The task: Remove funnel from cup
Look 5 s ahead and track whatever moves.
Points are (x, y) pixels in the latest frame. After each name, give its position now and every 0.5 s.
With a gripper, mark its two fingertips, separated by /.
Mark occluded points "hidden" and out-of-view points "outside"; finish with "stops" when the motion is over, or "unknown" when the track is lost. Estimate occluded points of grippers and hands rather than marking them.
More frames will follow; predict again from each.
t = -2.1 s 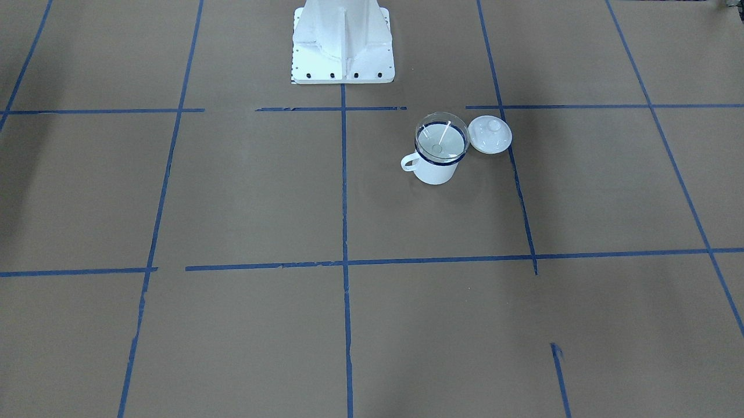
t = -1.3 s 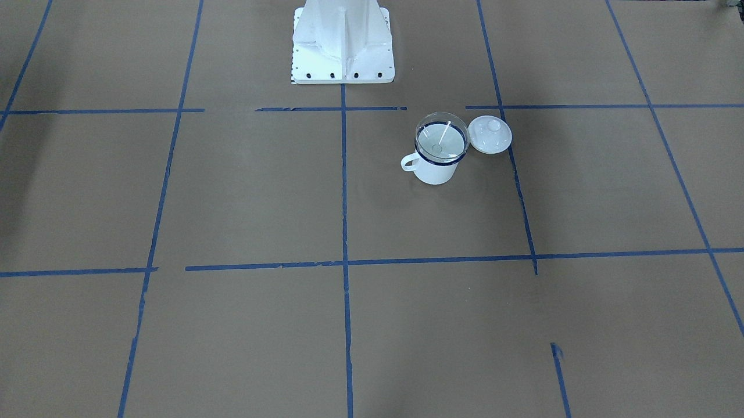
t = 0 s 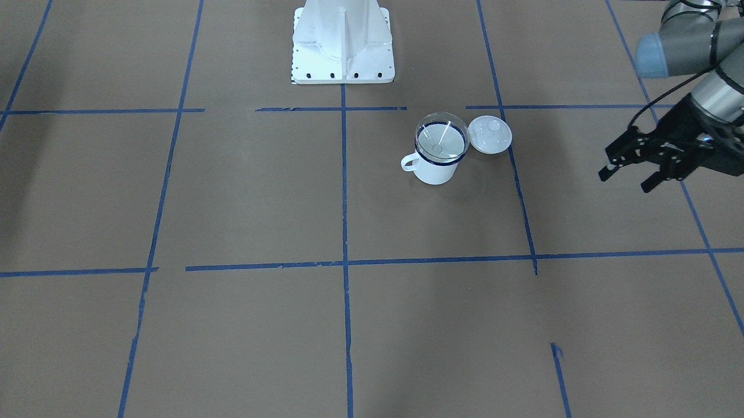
clear plastic funnel: (442, 138) (442, 138) (442, 138) (442, 138) (455, 141) (469, 143) (484, 146) (487, 221) (490, 296) (501, 300) (510, 304)
robot's left gripper: (641, 190)/(601, 179) (505, 160)/(465, 158) (446, 143)/(406, 148) (436, 143)/(401, 149) (418, 146)/(415, 146) (427, 127)/(426, 127) (453, 138)/(451, 139) (458, 234)/(457, 234) (492, 309)/(492, 310) (510, 315)/(510, 316) (510, 312)/(510, 312)

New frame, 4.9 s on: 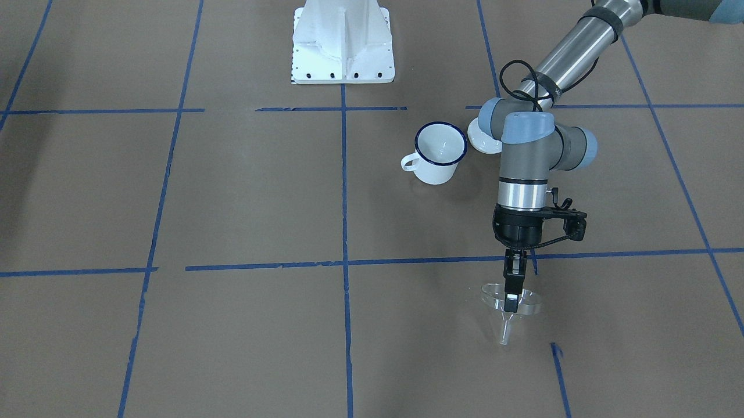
robot's left gripper: (511, 312)/(511, 313) (510, 310)/(509, 313) (509, 298)/(505, 311) (521, 236)/(497, 244) (560, 159)/(527, 158) (538, 116)/(500, 116) (514, 117)/(477, 119) (512, 124)/(480, 127) (505, 125)/(478, 127) stops

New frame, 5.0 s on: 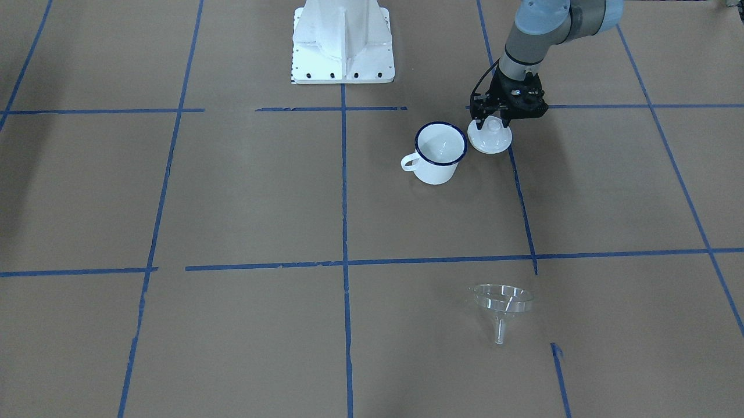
white round lid: (489, 135) (489, 135) (492, 129) (505, 113) (483, 123) (458, 135) (443, 142) stops
robot's left gripper: (502, 127)/(478, 129) (497, 128)/(482, 129) (497, 126)/(484, 127) (516, 103)/(501, 103) (483, 106)/(468, 107) (454, 127)/(439, 129) stops

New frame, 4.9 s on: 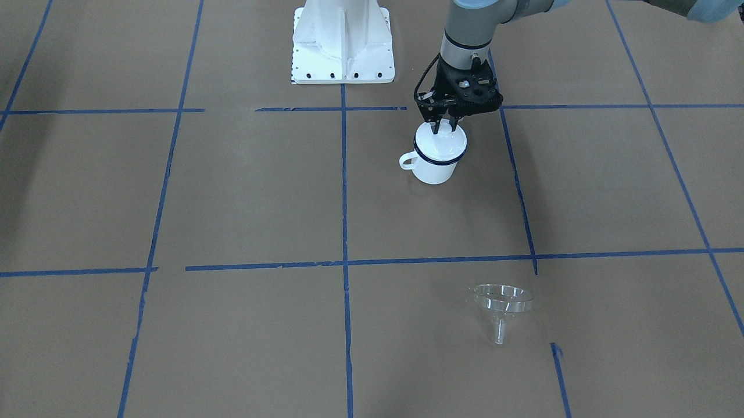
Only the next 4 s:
robot's left gripper: (449, 130)/(435, 132) (450, 131)/(435, 133) (459, 127)/(427, 132) (501, 133)/(457, 131) (684, 158)/(631, 148) outside outside stops

